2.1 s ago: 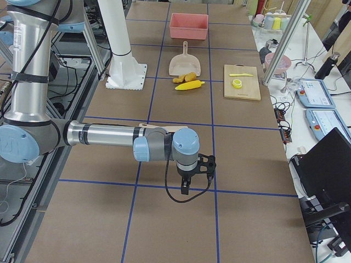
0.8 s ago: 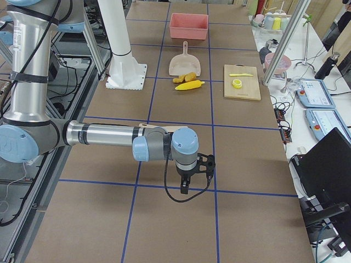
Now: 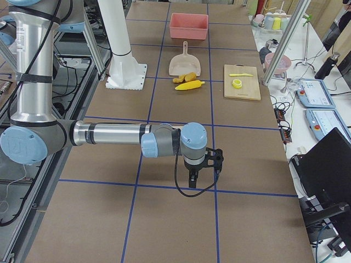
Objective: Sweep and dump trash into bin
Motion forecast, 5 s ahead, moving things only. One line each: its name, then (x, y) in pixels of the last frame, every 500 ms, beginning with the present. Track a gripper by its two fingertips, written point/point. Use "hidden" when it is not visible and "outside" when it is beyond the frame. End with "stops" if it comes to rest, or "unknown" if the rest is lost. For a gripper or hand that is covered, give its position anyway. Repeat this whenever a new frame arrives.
robot's left gripper: (186, 1)/(186, 5) (190, 4)/(188, 8) (189, 15)/(183, 18) (185, 24)/(176, 25) (186, 27)/(176, 28) (190, 26)/(179, 28) (187, 33)/(176, 33) (187, 42)/(176, 42) (191, 46)/(181, 47) (191, 50)/(180, 51) (190, 53)/(180, 53)
robot's right gripper: (195, 165)/(193, 184) (195, 144)/(194, 161) (188, 121)/(188, 136) (174, 114)/(175, 127) (163, 115)/(162, 128) (155, 119)/(155, 131) (152, 122)/(152, 134) (154, 125)/(154, 135) (154, 125)/(154, 134) (153, 127)/(153, 134) (152, 128)/(152, 131)

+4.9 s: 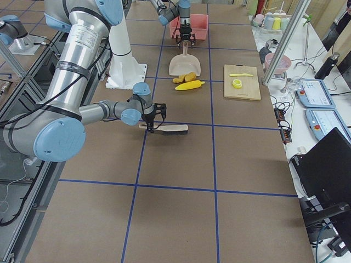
beige hand brush with black bristles: (167, 129) (174, 120) (181, 111) (185, 103) (186, 96) (186, 89) (184, 88) (183, 87) (181, 84) (180, 82) (179, 79)
robot's right gripper: (152, 129)/(152, 132) (154, 123)/(154, 127) (165, 113)/(165, 116) (176, 102)/(176, 105) (177, 93)/(178, 95) (173, 90)/(174, 93) (169, 90)/(169, 92) (170, 88)/(170, 90) (170, 85)/(170, 88) (167, 83)/(167, 85) (166, 78)/(166, 81)

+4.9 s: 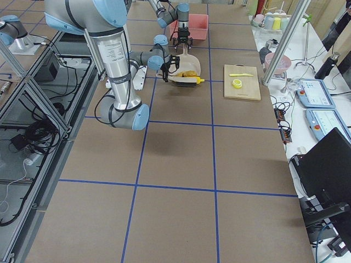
beige hand brush with black bristles: (179, 80) (179, 78) (181, 74) (182, 71) (183, 68) (183, 65) (184, 65) (184, 68) (185, 70) (186, 73) (187, 74)
yellow corn cob: (190, 80) (190, 78) (190, 75) (191, 72) (191, 69) stops
orange-brown potato: (190, 75) (190, 71) (190, 68) (190, 65) (190, 63) stops
tan ginger root: (180, 75) (180, 73) (181, 70) (182, 67) hidden hidden hidden (183, 63) stops
robot's right gripper: (167, 80)/(167, 82) (167, 77)/(167, 79) (168, 75)/(168, 78) (170, 71)/(169, 74) (171, 66)/(171, 69) (172, 63)/(171, 66) (172, 63)/(172, 66) (172, 67)/(172, 70) (172, 70)/(172, 73) (174, 73)/(174, 76) (175, 75)/(175, 78)

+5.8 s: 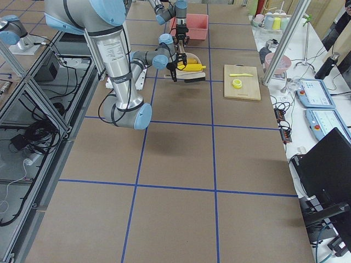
beige hand brush with black bristles: (188, 77) (186, 79) (185, 80) (182, 83) (177, 84) (173, 83) (173, 80) (175, 77) (176, 75) (177, 74) (178, 72)
yellow corn cob: (191, 67) (185, 71) (179, 74) (177, 76) (176, 76) (176, 75) (177, 73) (178, 71) (178, 69) stops
robot's right gripper: (175, 79)/(175, 82) (175, 81)/(175, 84) (173, 83)/(174, 85) (168, 85)/(169, 87) (164, 87)/(164, 89) (159, 83)/(158, 86) (160, 79)/(160, 82) (162, 77)/(162, 79) (164, 73)/(164, 76) (166, 72)/(165, 75) (166, 71)/(165, 73)

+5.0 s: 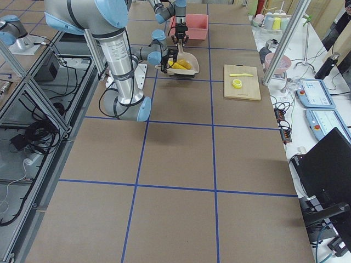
beige hand brush with black bristles: (178, 72) (178, 70) (179, 69) (179, 68) (179, 67) (179, 67) (179, 66) (179, 66) (175, 64) (174, 63) (177, 72)
beige dustpan: (183, 61) (183, 61) (182, 62) (182, 62) (181, 62) (181, 62) (181, 61) (180, 61) (179, 58) (184, 49) (191, 34)
yellow corn cob: (178, 66) (178, 66) (178, 65) (178, 65) (178, 65) (178, 65) (179, 66) (179, 66) (178, 63) (183, 54) (191, 36)
orange-brown potato: (185, 65) (186, 65) (186, 64) (187, 63) (187, 62) (187, 61) (187, 61) (186, 60) (186, 58) (190, 49) (195, 32)
tan ginger root: (179, 62) (179, 62) (178, 62) (178, 61) (178, 61) (178, 61) (177, 60) (177, 60) (176, 58) (181, 50) hidden
robot's left gripper: (181, 52)/(178, 52) (182, 52)/(178, 52) (182, 52)/(178, 52) (181, 52)/(177, 52) (181, 52)/(177, 52) (180, 52)/(176, 52) (180, 52)/(176, 52) (180, 52)/(176, 51) (179, 50)/(175, 50) (181, 44)/(177, 43) (186, 29)/(182, 30)
robot's right gripper: (166, 71)/(165, 73) (166, 68)/(166, 71) (166, 67)/(166, 70) (167, 64)/(166, 67) (167, 64)/(167, 67) (168, 67)/(167, 70) (168, 67)/(167, 70) (164, 63)/(163, 66) (160, 60)/(159, 63) (160, 60)/(159, 63) (163, 71)/(162, 74)

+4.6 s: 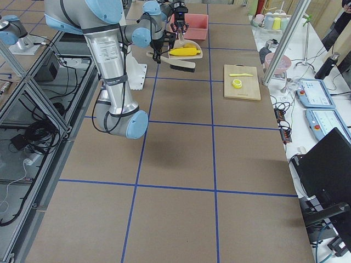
beige hand brush with black bristles: (174, 62) (178, 74) (181, 91) (185, 108) (188, 121) (189, 126) (190, 131) stops
beige dustpan: (185, 48) (192, 31) (191, 23) (189, 15) (186, 10) (183, 11) (180, 11) (179, 11) (178, 10) (180, 8) (183, 5)
yellow corn cob: (184, 52) (193, 34) (192, 25) (190, 16) (189, 11) hidden hidden hidden hidden hidden hidden
orange-brown potato: (190, 47) (196, 29) (193, 20) (189, 11) (187, 8) (186, 10) (185, 12) (183, 13) (183, 13) (185, 18) (189, 27)
tan ginger root: (182, 48) hidden hidden hidden (181, 12) (178, 15) (176, 17) (175, 17) (175, 16) (177, 20) (181, 26)
robot's left gripper: (182, 42)/(178, 42) (186, 27)/(182, 27) (185, 11)/(182, 13) (177, 5)/(175, 7) (173, 5)/(170, 6) (170, 4)/(168, 5) (169, 3)/(166, 4) (168, 0)/(166, 1) outside outside outside
robot's right gripper: (160, 61)/(159, 64) (163, 73)/(162, 76) (163, 91)/(163, 94) (167, 109)/(167, 112) (174, 125)/(174, 128) (176, 131)/(176, 134) (175, 131)/(175, 134) (175, 131)/(175, 134) (176, 131)/(176, 135) (177, 126)/(176, 136) (180, 119)/(179, 132)

